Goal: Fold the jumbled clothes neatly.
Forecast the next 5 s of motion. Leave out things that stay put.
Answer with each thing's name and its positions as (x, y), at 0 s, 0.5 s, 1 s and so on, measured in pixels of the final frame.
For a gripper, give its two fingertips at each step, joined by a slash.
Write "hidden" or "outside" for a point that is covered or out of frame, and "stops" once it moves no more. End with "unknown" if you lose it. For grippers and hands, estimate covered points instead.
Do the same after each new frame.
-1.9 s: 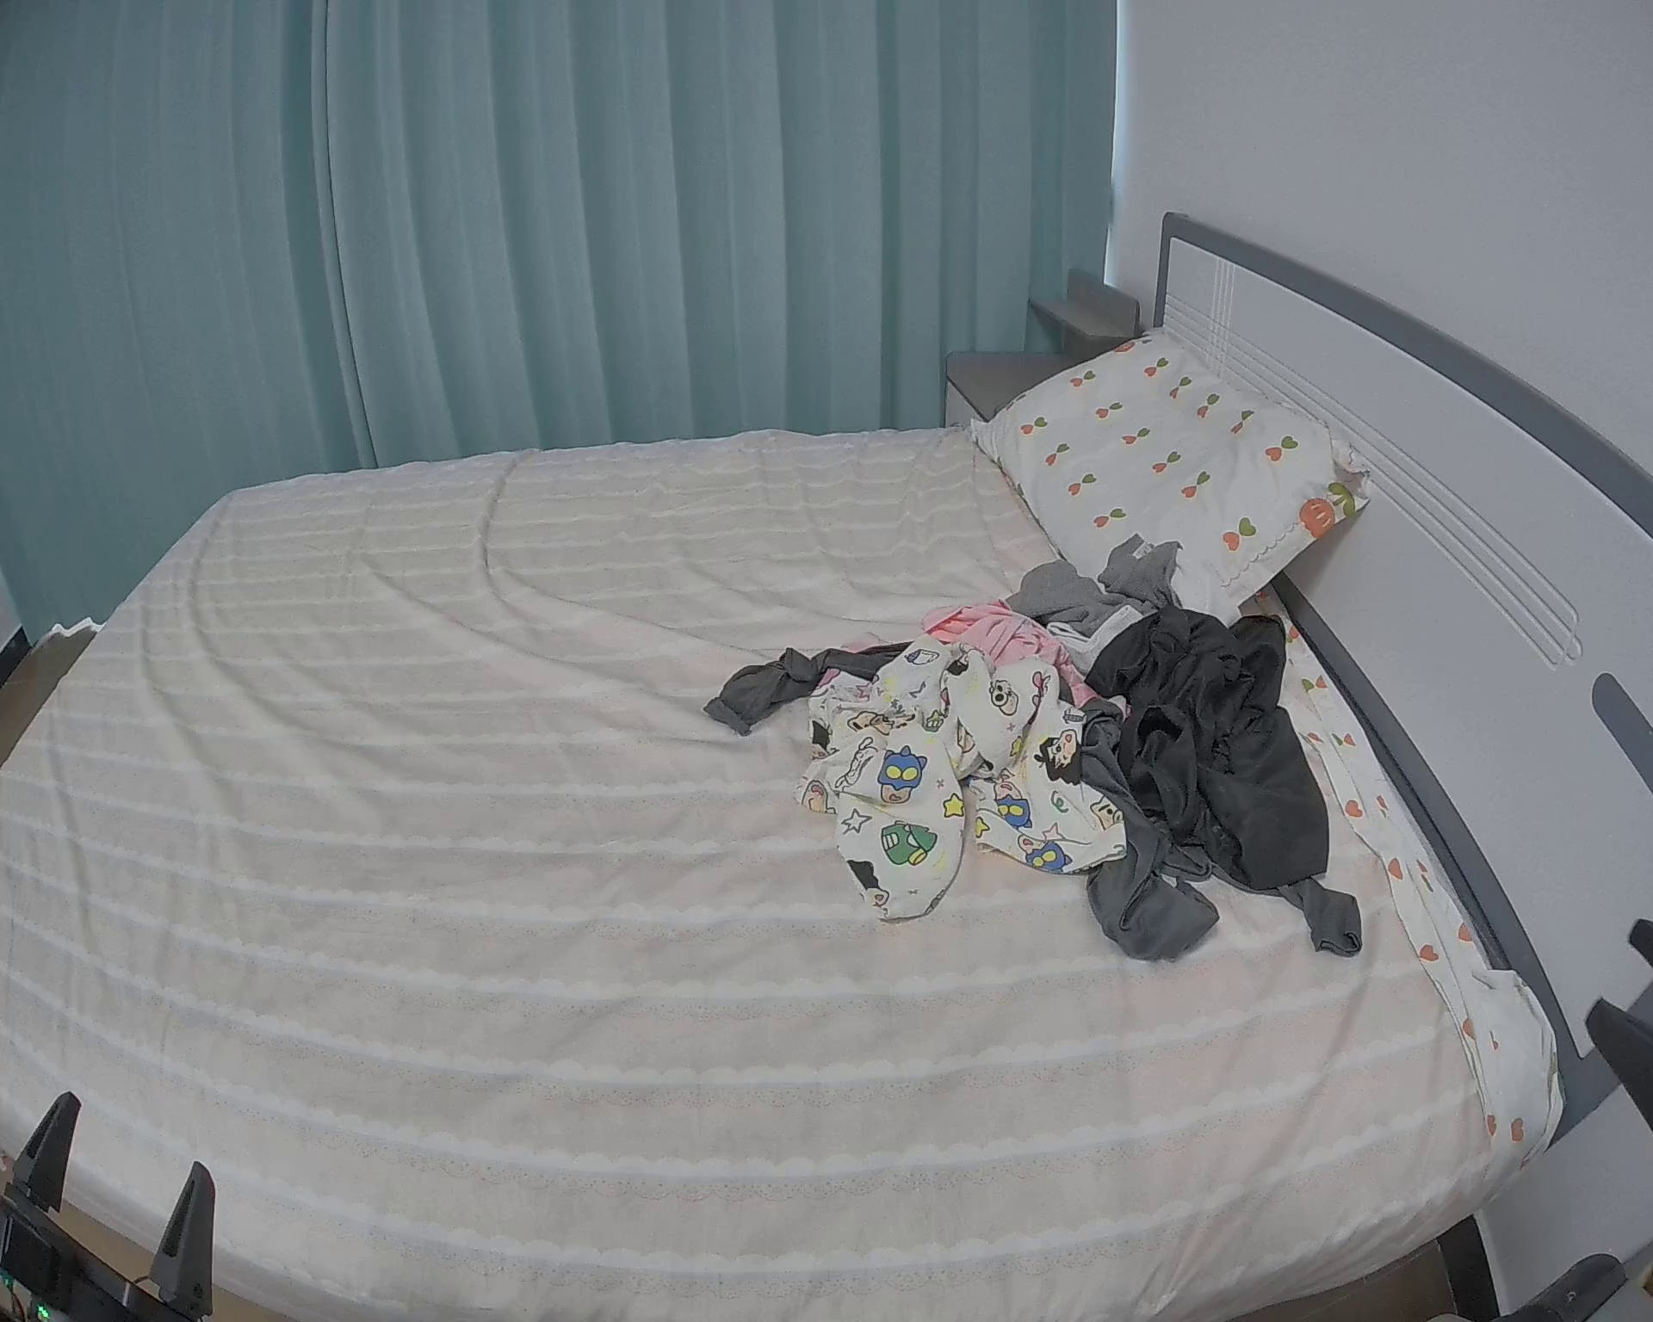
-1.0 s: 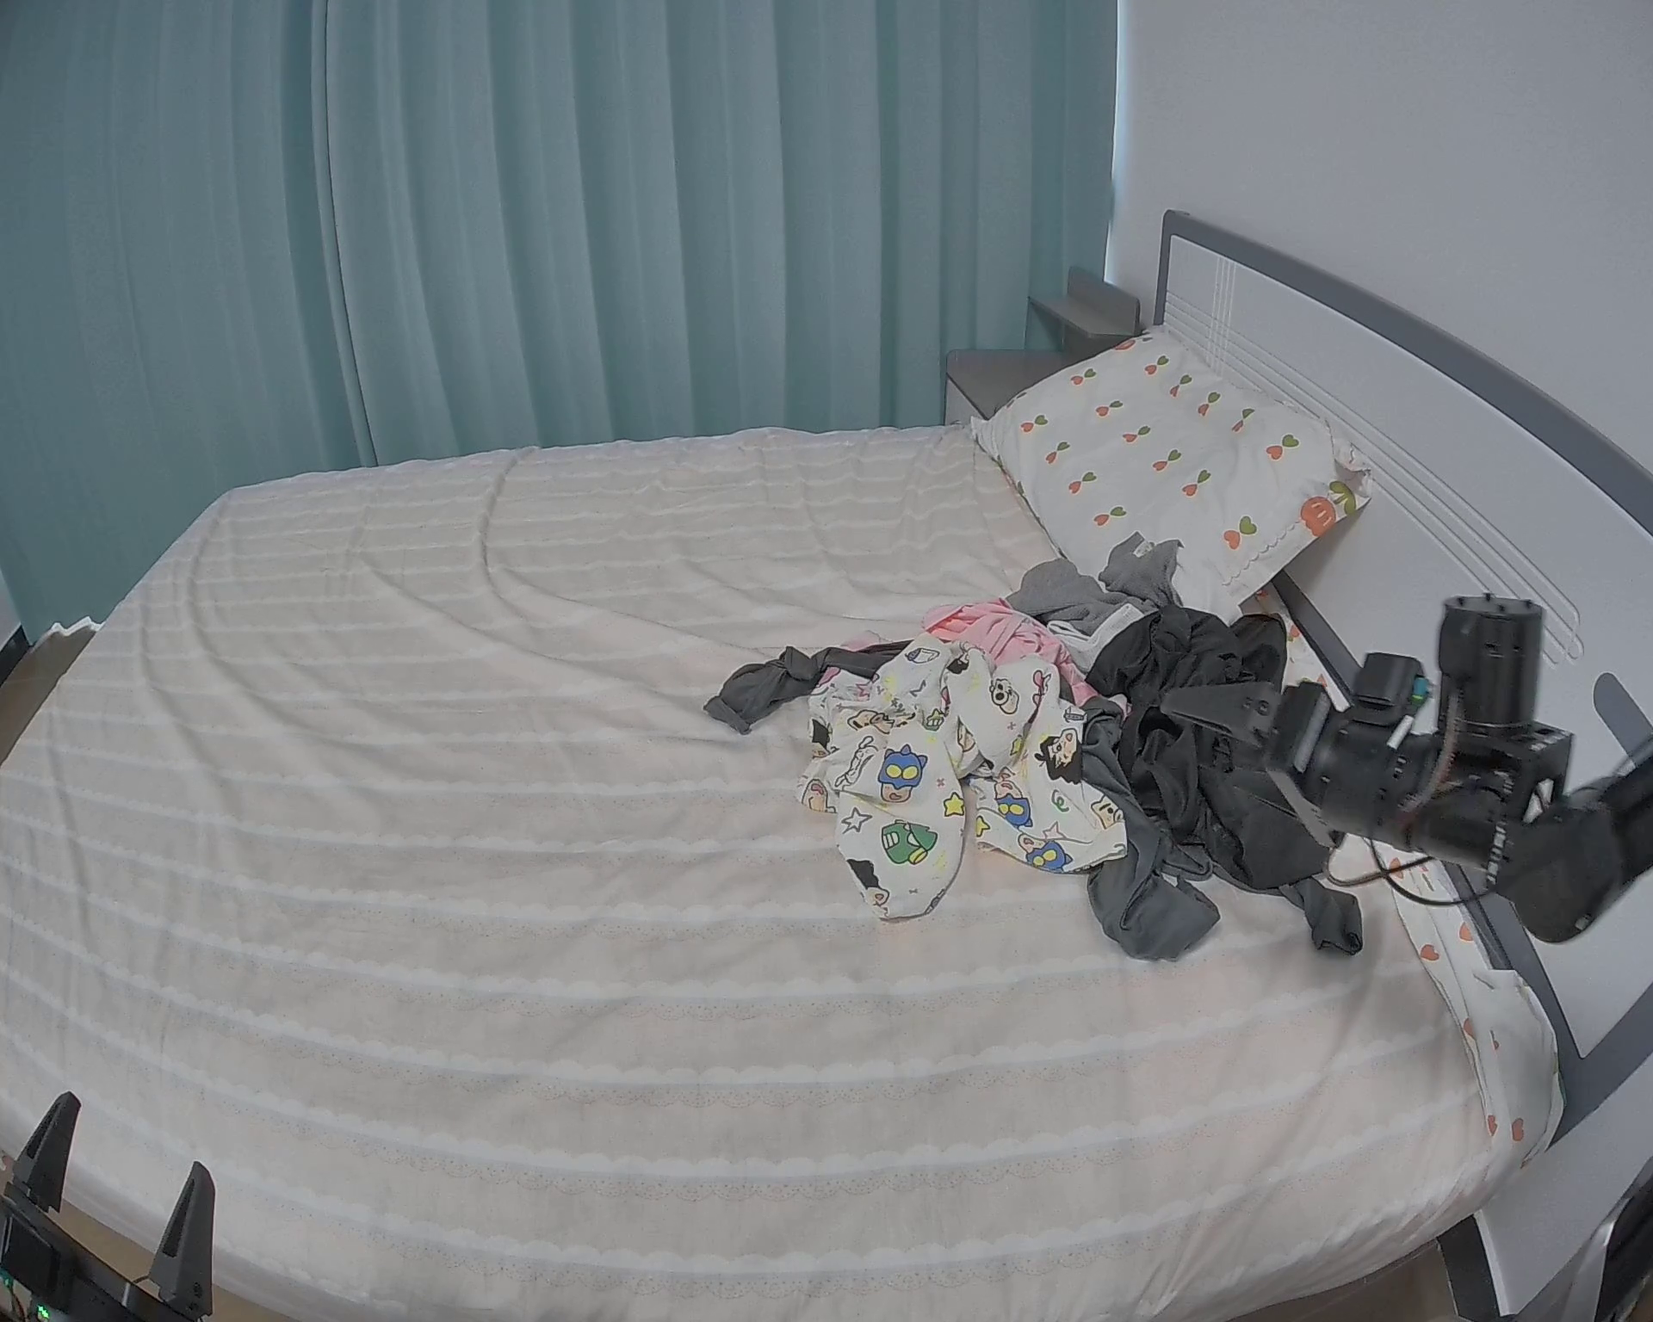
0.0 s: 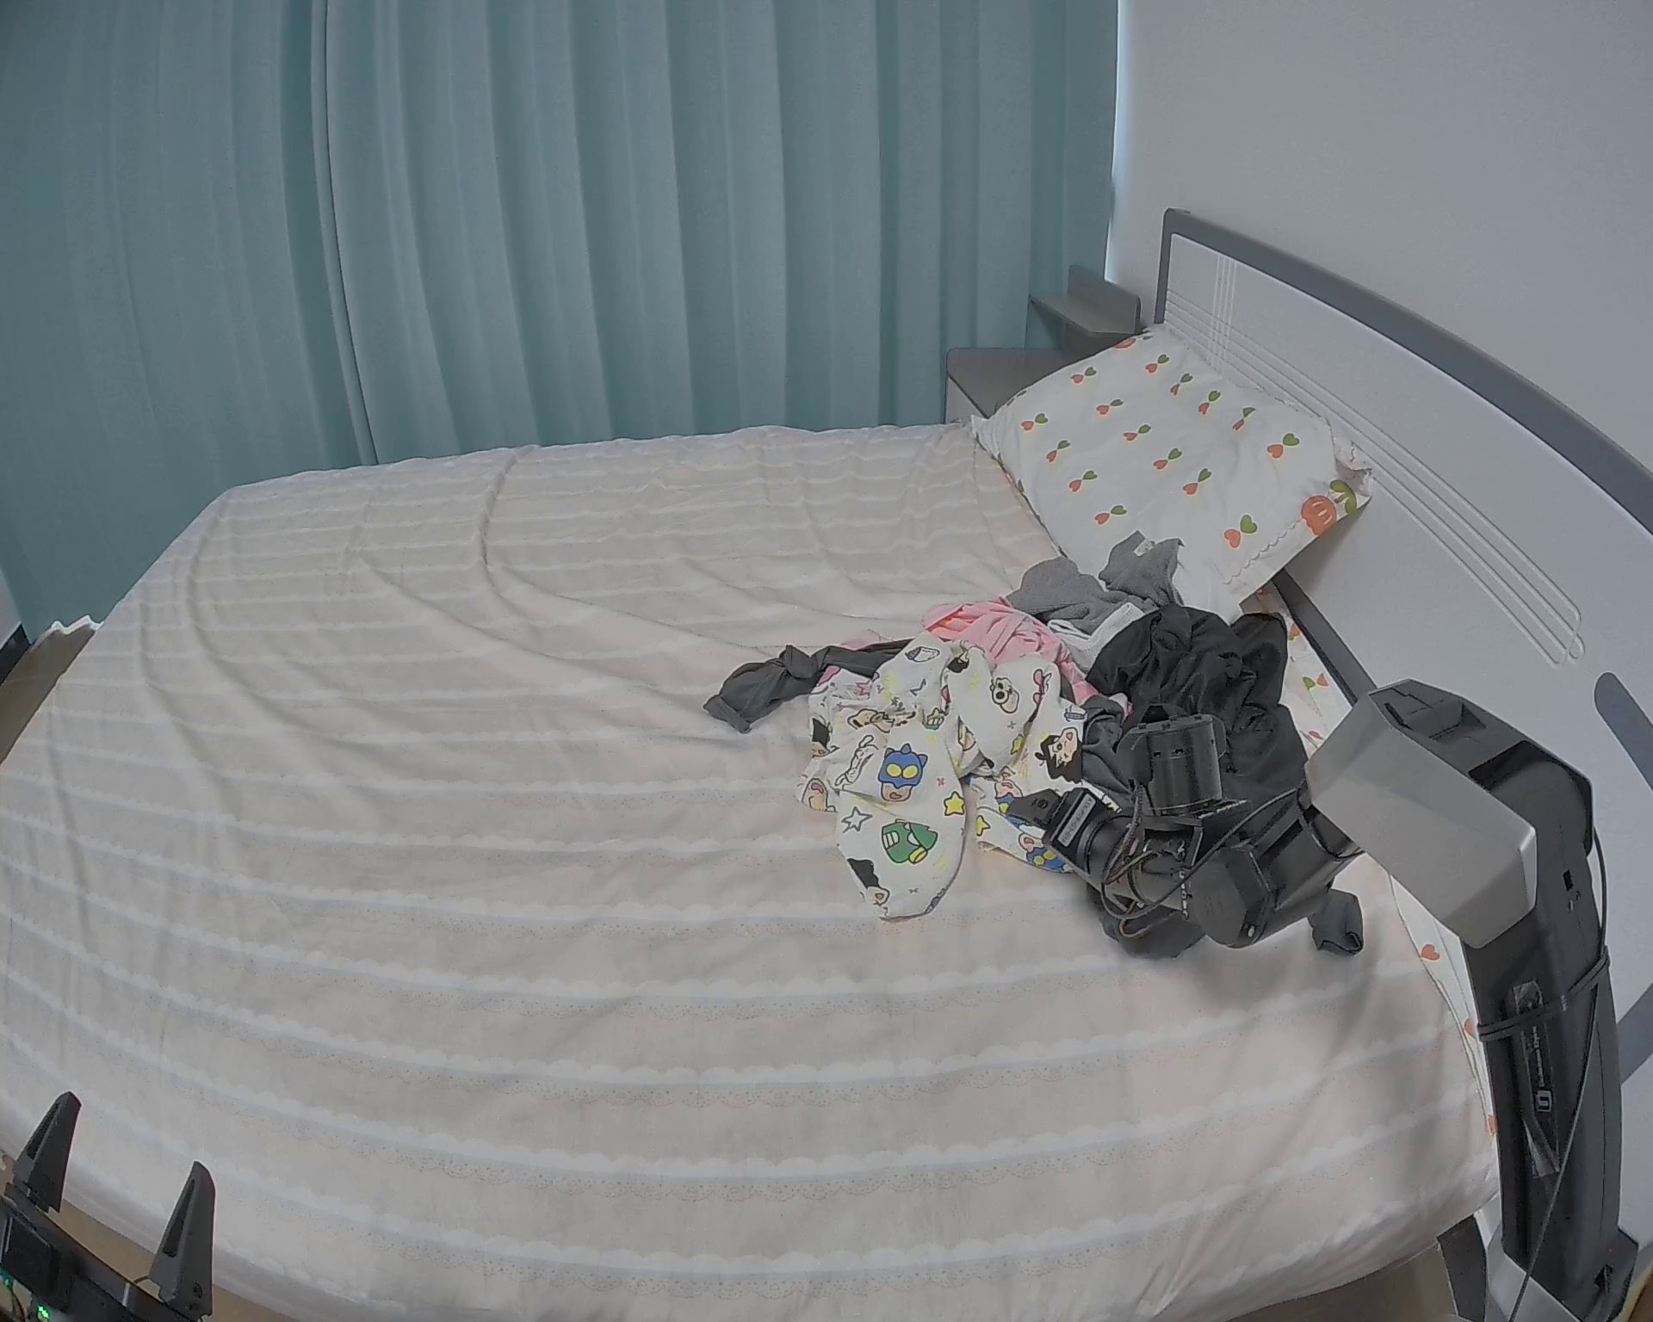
white cartoon-print pajama shirt: (950, 767) (950, 767) (950, 767) (953, 771) (968, 791) (981, 813) (992, 839) (1003, 865) (994, 843) (981, 816) (965, 818)
robot's left gripper: (79, 1101)/(200, 1167) (79, 1101)/(200, 1167) (79, 1101)/(200, 1167) (79, 1101)/(200, 1167) (79, 1101)/(200, 1167) (79, 1101)/(200, 1167) (79, 1101)/(200, 1167) (79, 1101)/(200, 1167) (86, 1100)/(210, 1172) (109, 959)/(201, 1054) (449, 996)/(563, 1071)
robot's right gripper: (1015, 812)/(1089, 873) (1014, 800)/(1090, 860) (1030, 790)/(1075, 827) (1053, 866)/(1056, 868) (1096, 944)/(1100, 946) (1136, 1014)/(1140, 1016) (1179, 1119)/(1184, 1119) (1186, 1079)/(1190, 1079) (1175, 828)/(1178, 829) (1105, 704)/(1108, 705) (1033, 538)/(1036, 541)

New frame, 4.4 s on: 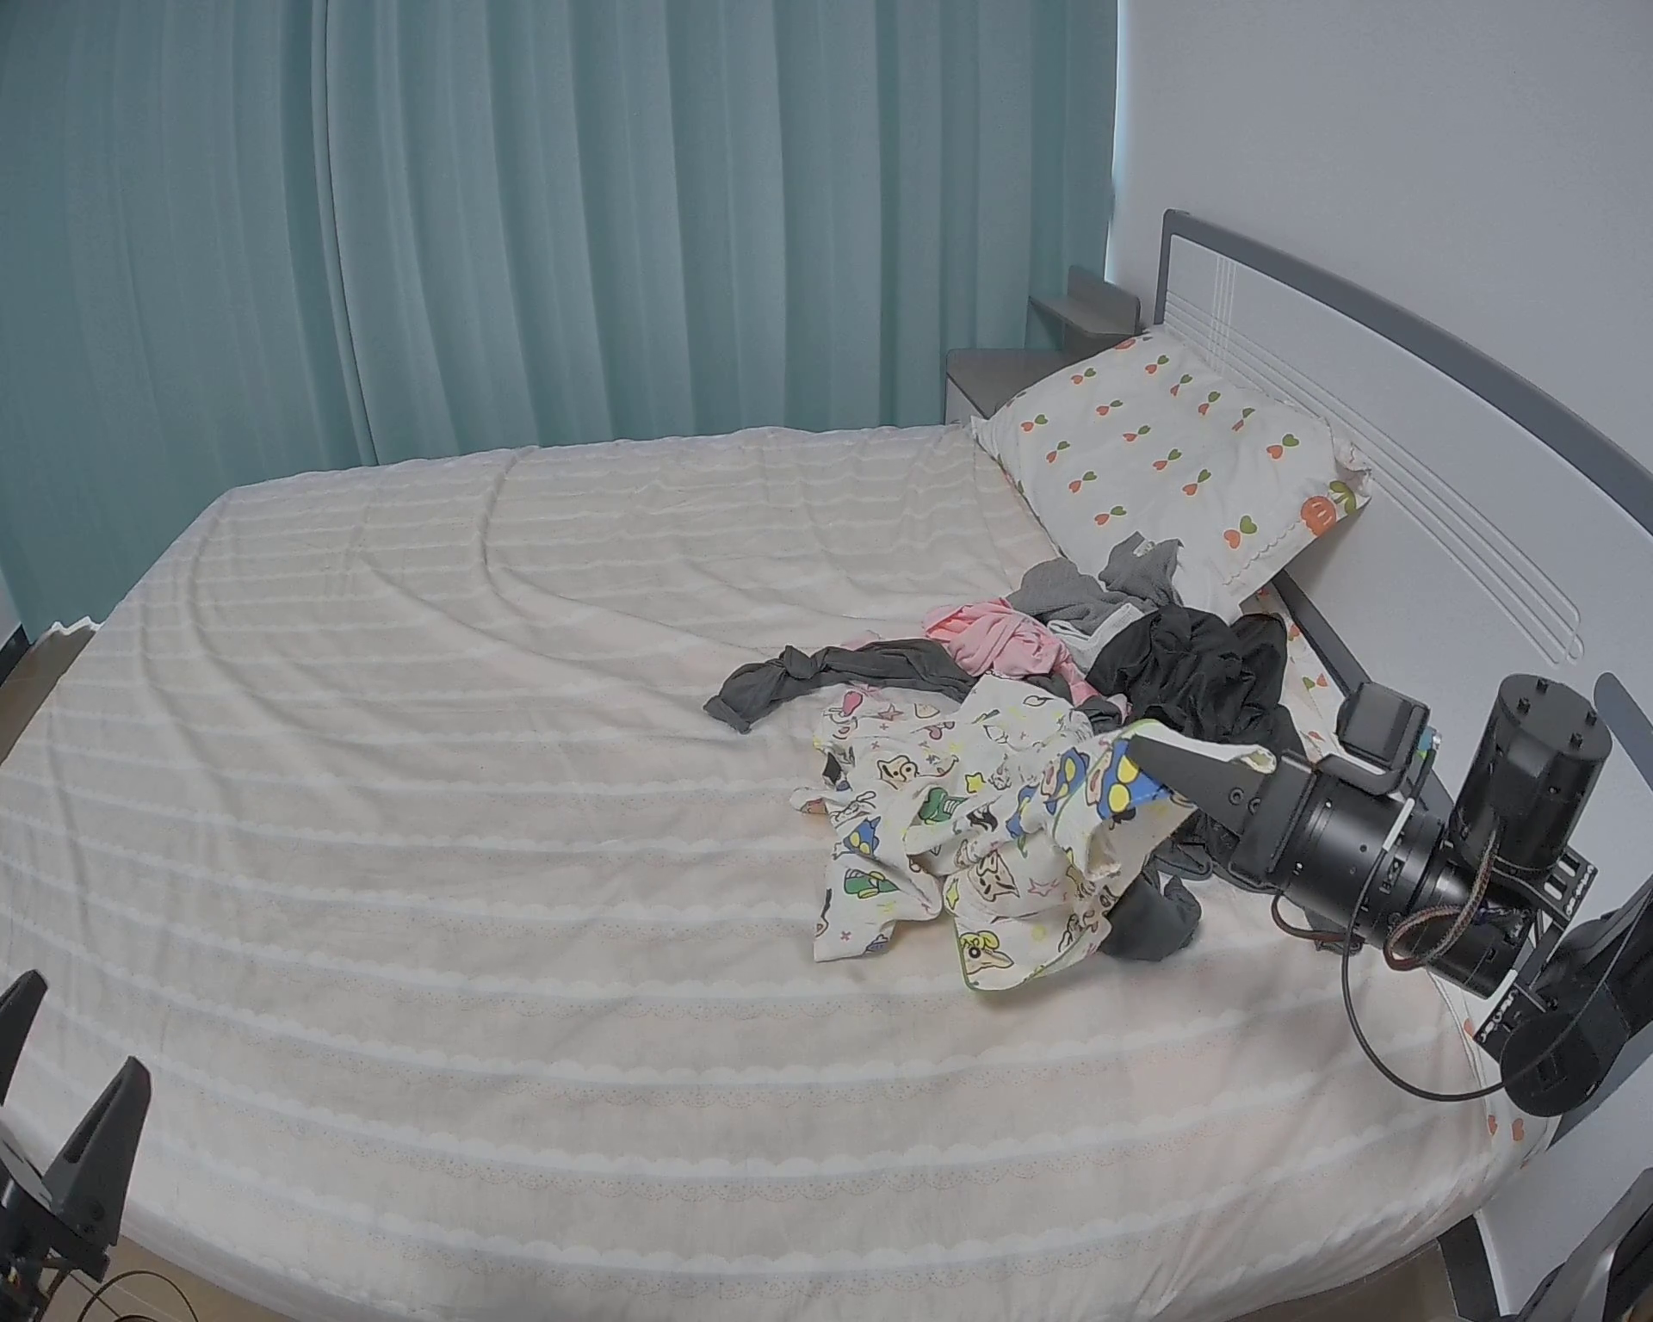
white cartoon-print pajama shirt: (984, 816) (968, 818) (953, 820) (937, 821) (923, 818) (925, 821) (955, 863) (958, 880) (912, 795) (907, 816) (907, 825)
robot's left gripper: (61, 971)/(153, 1060) (377, 984)/(487, 1067) (599, 1041)/(716, 1095) (690, 1062)/(809, 1094) (711, 1069)/(829, 1092) (761, 1063)/(818, 1072) (734, 1048)/(740, 1049) (609, 843)/(615, 841) (503, 561)/(508, 557) (464, 514)/(470, 509) (570, 552)/(576, 548)
robot's right gripper: (1123, 731)/(1126, 733) (1044, 576)/(1047, 578) (1006, 406)/(1008, 411) (939, 346)/(942, 352) (915, 359)/(919, 364) (937, 368)/(941, 373) (1032, 439)/(1035, 444) (1191, 626)/(1195, 629) (1280, 475)/(1283, 478) (1297, 414)/(1299, 418) (1230, 471)/(1231, 476)

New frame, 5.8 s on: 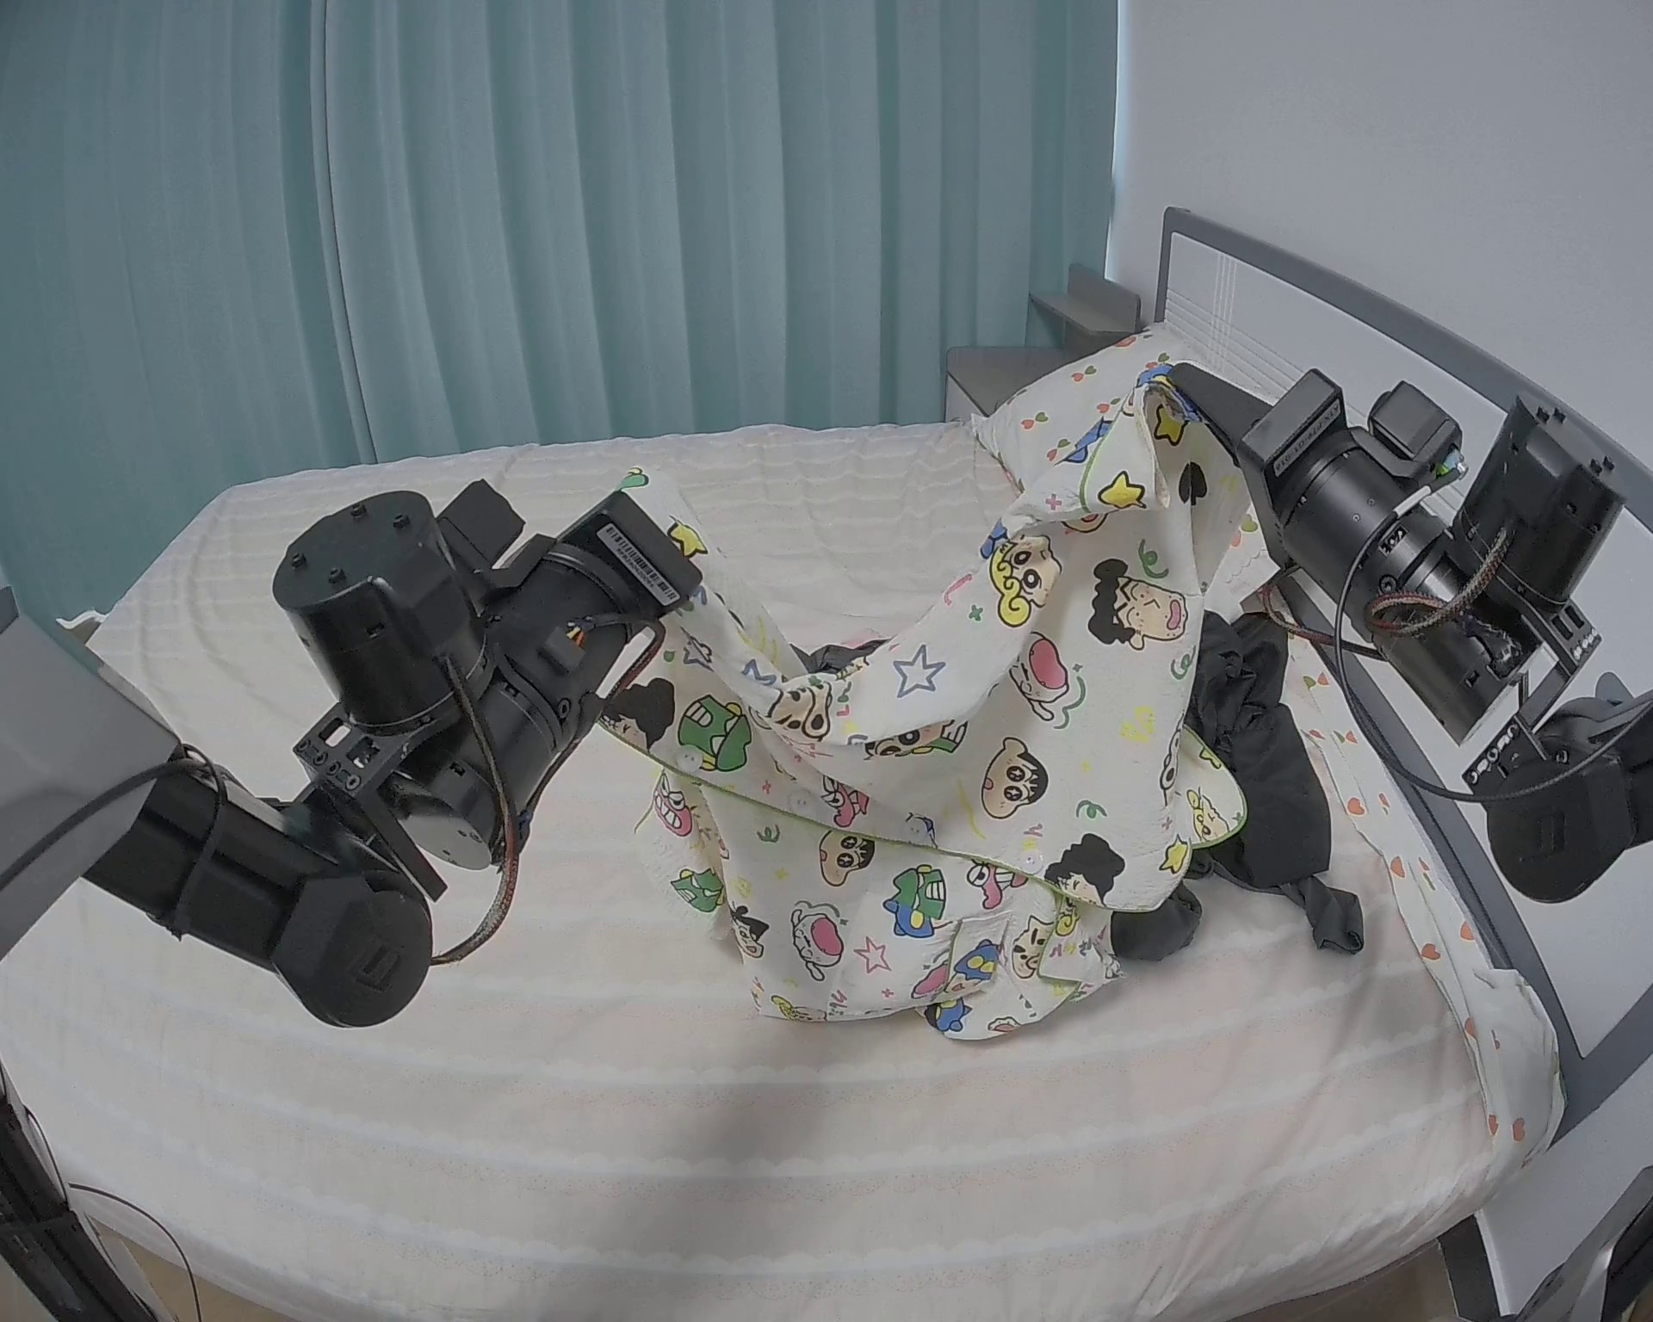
white cartoon-print pajama shirt: (938, 767) (932, 764) (909, 772) (886, 741) (858, 717) (826, 704) (803, 713) (789, 724) (790, 737) (806, 744) (830, 766)
robot's left gripper: (657, 497)/(663, 493) (649, 522)/(655, 517) (597, 503)/(603, 498) (534, 485)/(539, 481) (482, 458)/(487, 453) (424, 470)/(429, 465) (409, 482)/(414, 477) (398, 476)/(403, 472) (409, 536)/(414, 532) (381, 553)/(386, 548) (344, 550)/(348, 544)
robot's right gripper: (1178, 376)/(1180, 381) (1176, 384)/(1178, 389) (1179, 383)/(1181, 387) (1175, 378)/(1177, 383) (1146, 374)/(1148, 379) (1082, 357)/(1085, 362) (1030, 373)/(1034, 377) (1002, 372)/(1006, 376) (1019, 425)/(1023, 429) (1087, 430)/(1091, 434) (1223, 379)/(1225, 384)

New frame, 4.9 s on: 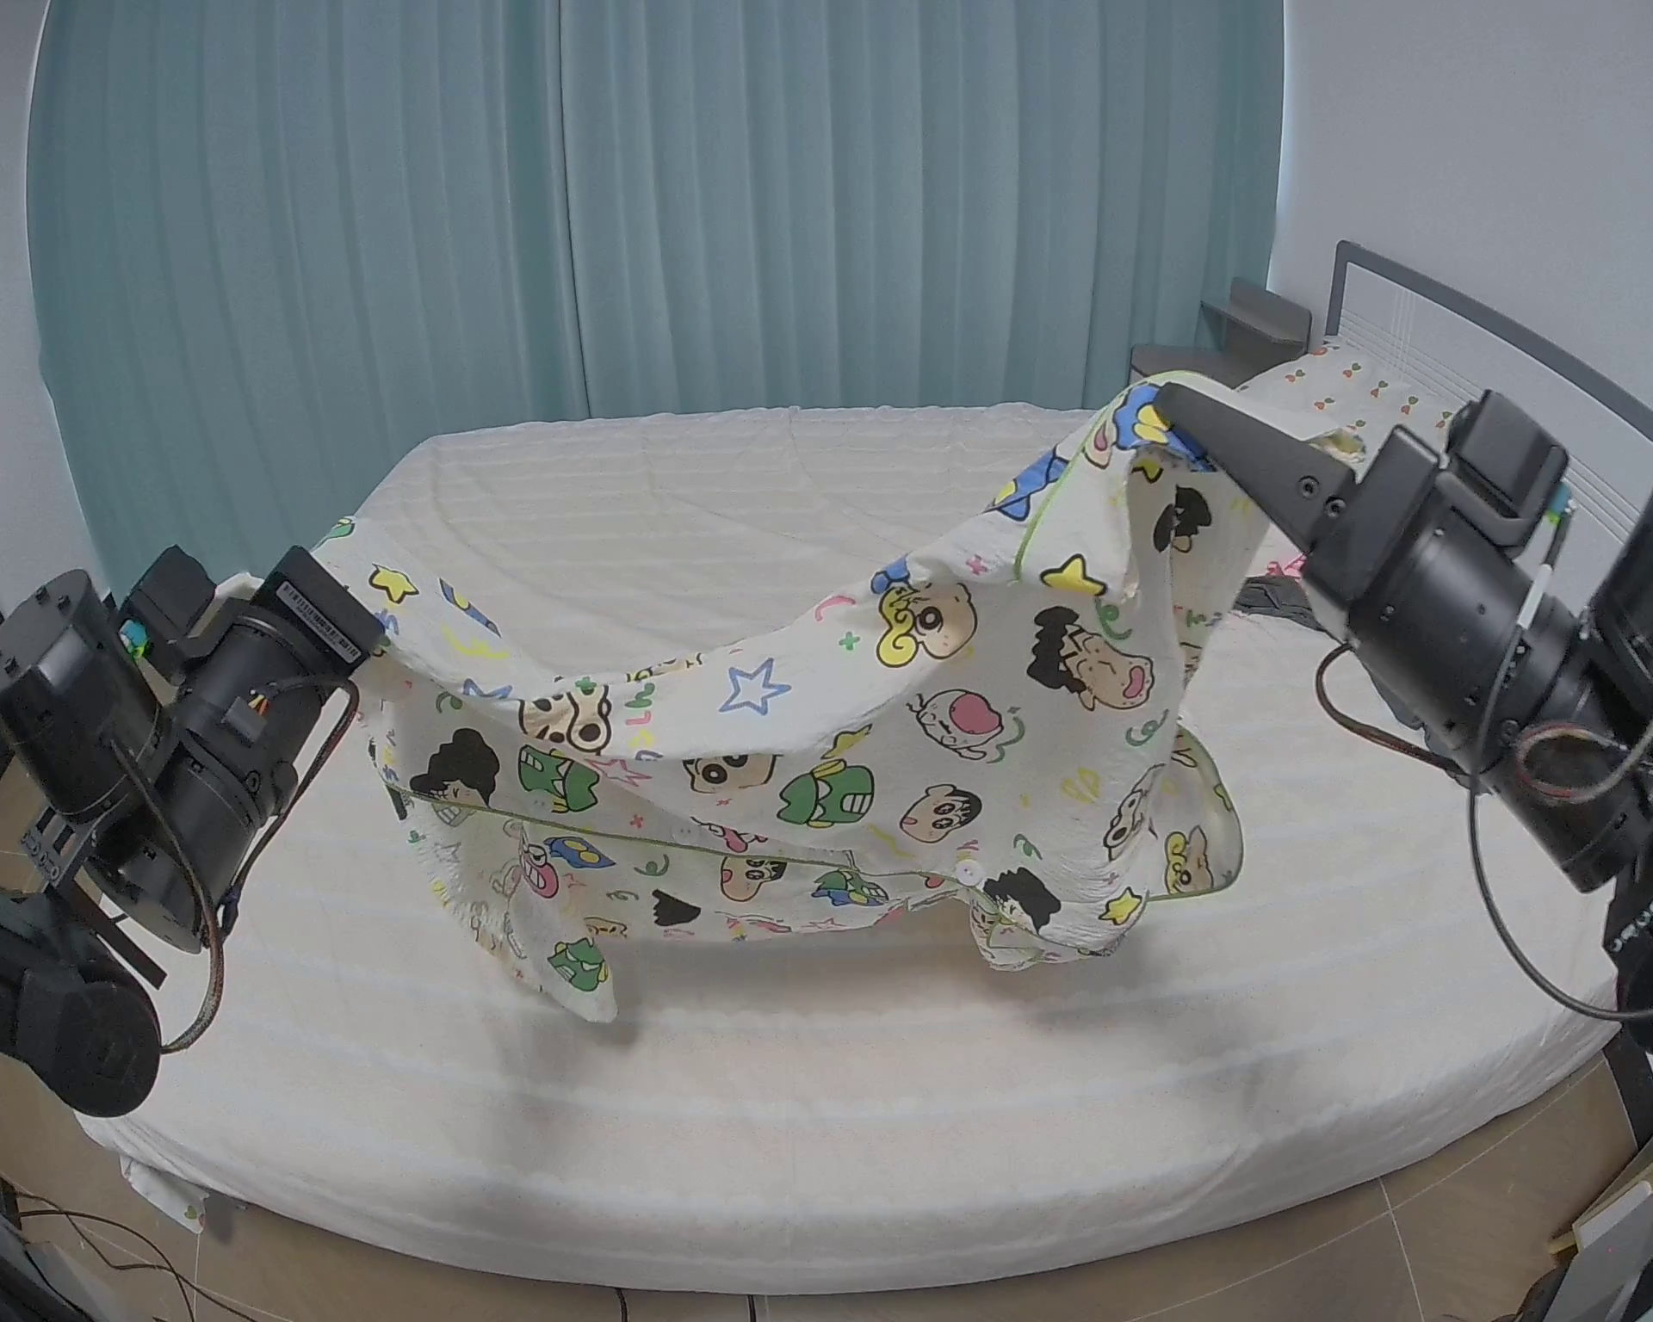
white cartoon-print pajama shirt: (826, 754) (846, 813) (865, 873) (887, 978) (891, 1138) (891, 1224) (891, 1157) (891, 1058) (886, 975) (862, 957) (839, 960)
robot's left gripper: (357, 544)/(362, 539) (282, 573)/(285, 568) (255, 622)/(258, 617) (226, 731)/(227, 728) (264, 814)/(262, 812) (409, 884)/(409, 883) (465, 884)/(470, 881) (406, 845)/(411, 841) (448, 756)/(454, 752) (502, 702)/(508, 697) (504, 718)/(510, 714)
robot's right gripper: (1188, 385)/(1190, 389) (1376, 379)/(1375, 384) (1450, 358)/(1446, 363) (1526, 462)/(1519, 465) (1645, 685)/(1632, 684) (1551, 739)/(1535, 737) (1380, 578)/(1377, 581) (1321, 593)/(1321, 597) (1271, 527)/(1273, 531) (1210, 513)/(1213, 516) (1112, 525)/(1116, 527)

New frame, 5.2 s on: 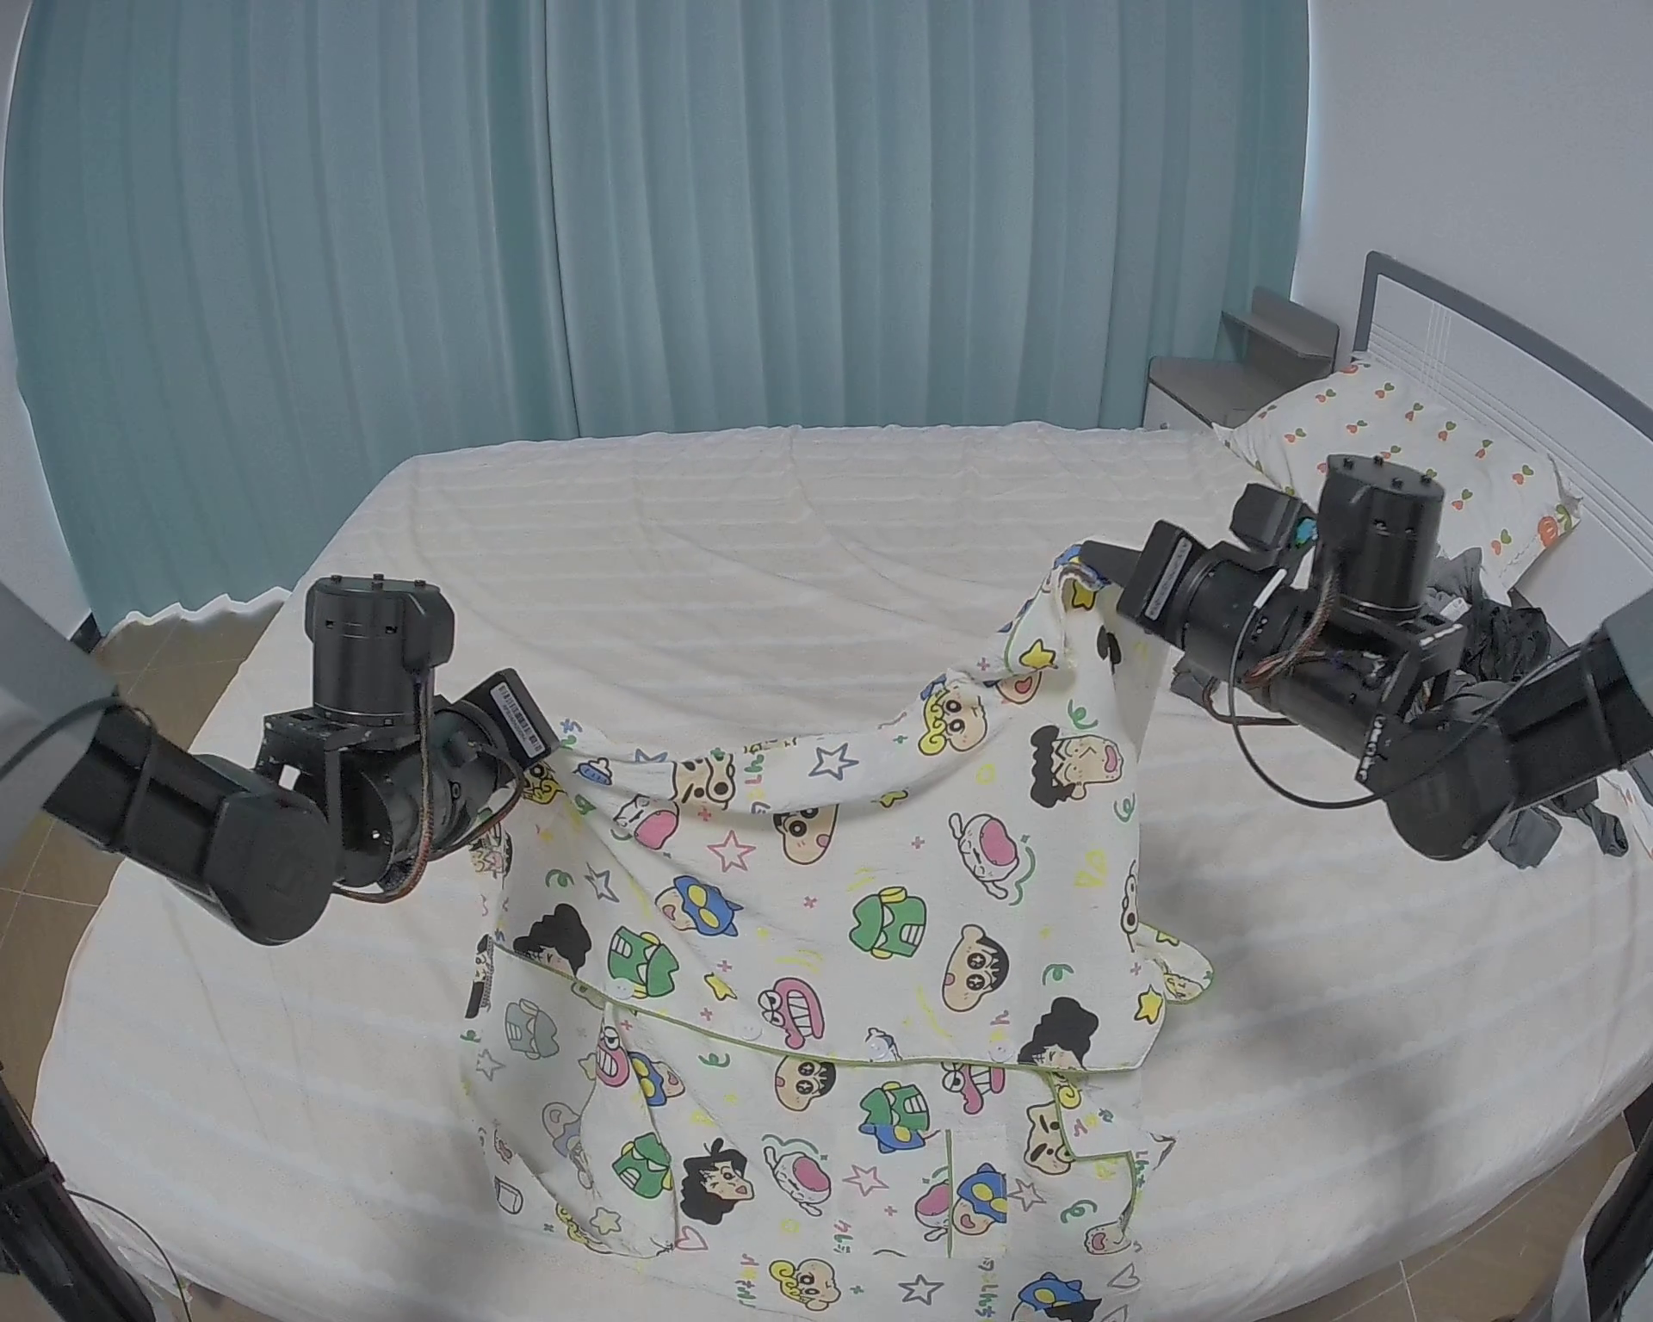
white cartoon-print pajama shirt: (832, 966) (795, 977) (788, 985) (788, 1010) stops
robot's left gripper: (512, 740)/(518, 736) (474, 733)/(479, 730) (483, 745)/(495, 738) (412, 770)/(492, 721) (385, 766)/(463, 712) (390, 844)/(458, 769) (383, 989)/(426, 886) (385, 1010)/(426, 905) stops
robot's right gripper: (1076, 564)/(1080, 567) (1010, 613)/(1014, 614) (963, 623)/(984, 633) (982, 664)/(1058, 714) (1039, 700)/(1116, 753) (1067, 861)/(1149, 902) (1064, 1028)/(1153, 1032) (1014, 1028)/(1105, 1025) (1008, 1006)/(1097, 1016) (1007, 991)/(1097, 1009) (1047, 999)/(1054, 1000)

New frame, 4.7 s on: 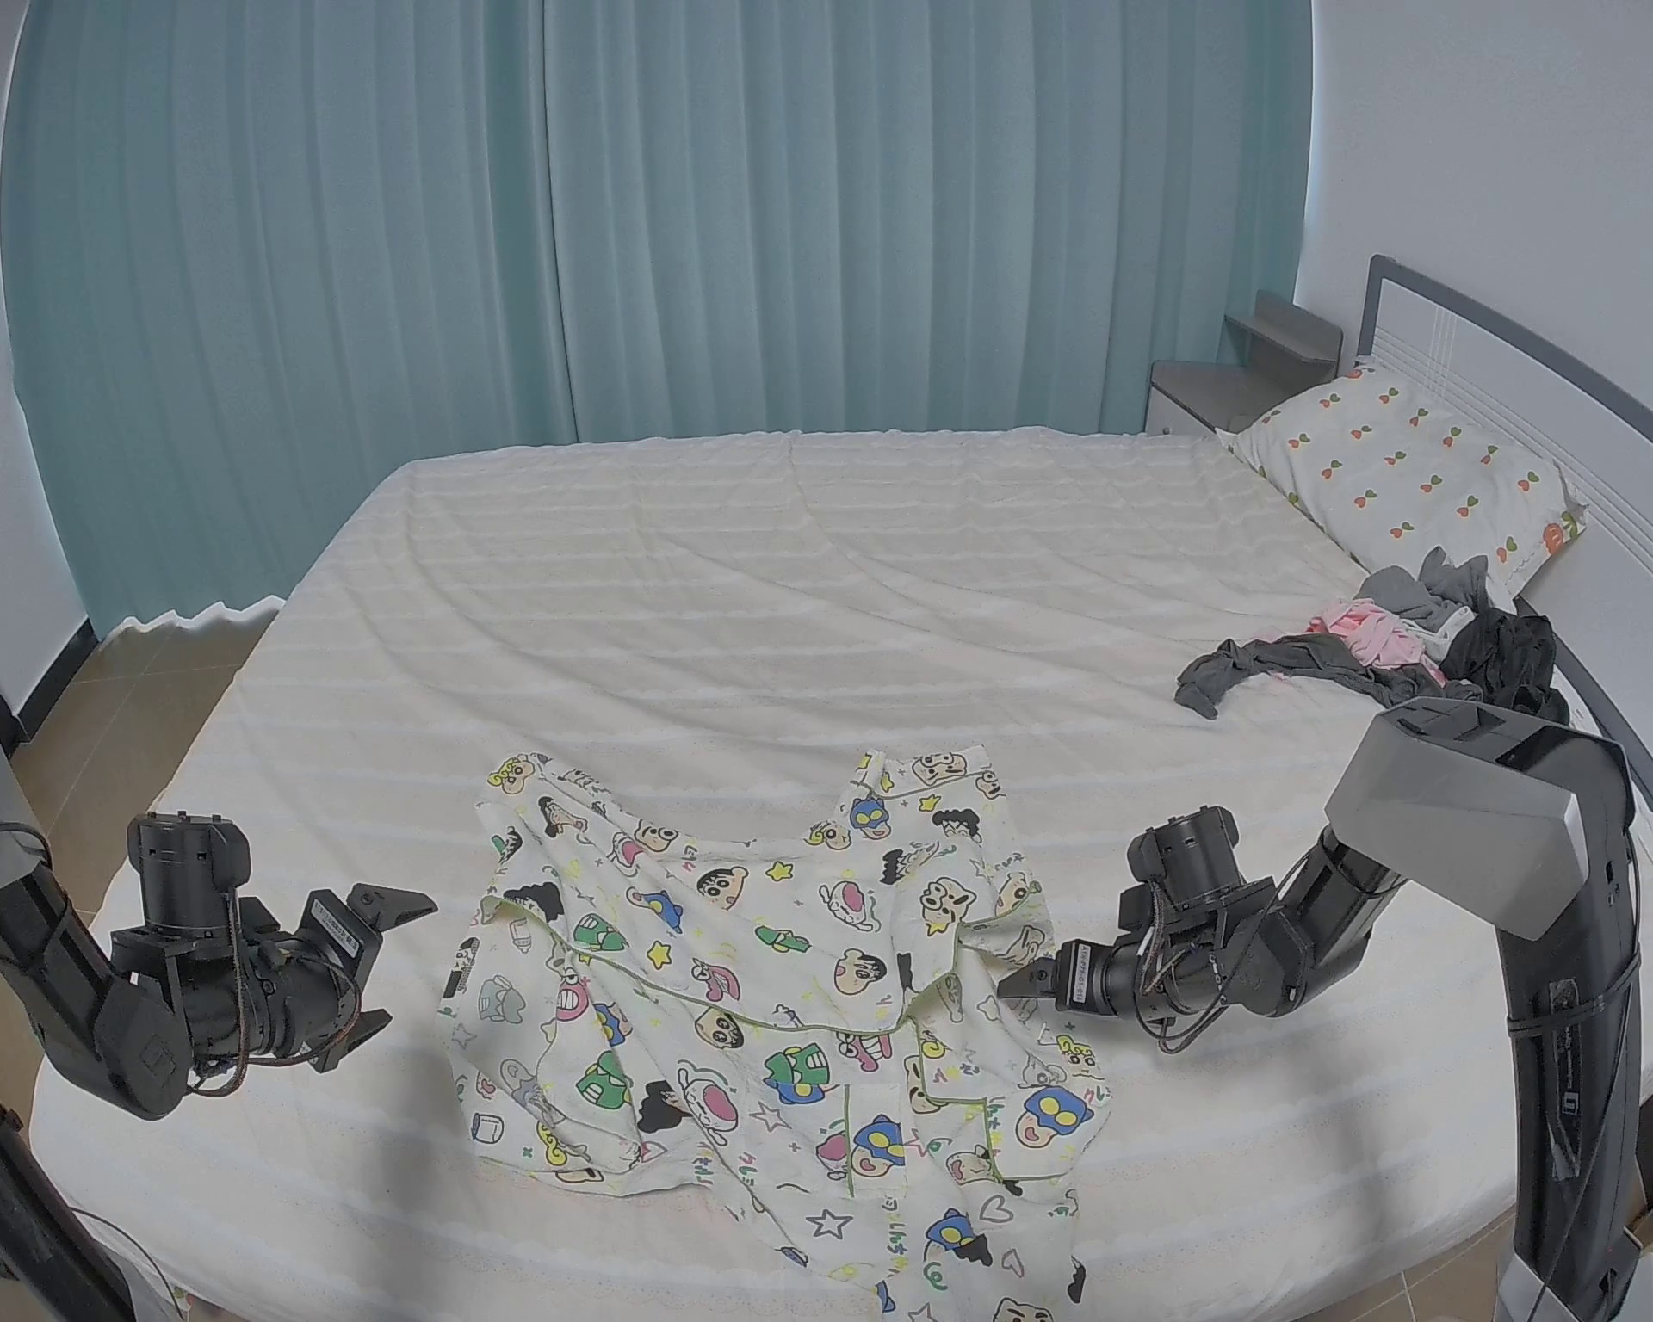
white cartoon-print pajama shirt: (788, 1015) (788, 1015) (800, 1015) (819, 1015) (834, 1015) stops
robot's left gripper: (386, 1014)/(428, 910) (386, 1015)/(429, 910) (390, 1021)/(434, 918) (397, 1030)/(443, 928) (426, 1061)/(480, 965) (472, 1060)/(537, 973) (539, 1087)/(630, 1023) (551, 1103)/(655, 1053) (557, 1112)/(668, 1074) (605, 1091)/(610, 1088) (537, 1021)/(542, 1018)
robot's right gripper: (1007, 988)/(1090, 1005) (1051, 1001)/(1054, 1001) (1121, 986)/(1124, 987) (1191, 951)/(1195, 952) (1233, 925)/(1237, 926) (1266, 905)/(1270, 906) (1239, 912)/(1242, 913) (1219, 904)/(1223, 905) stops

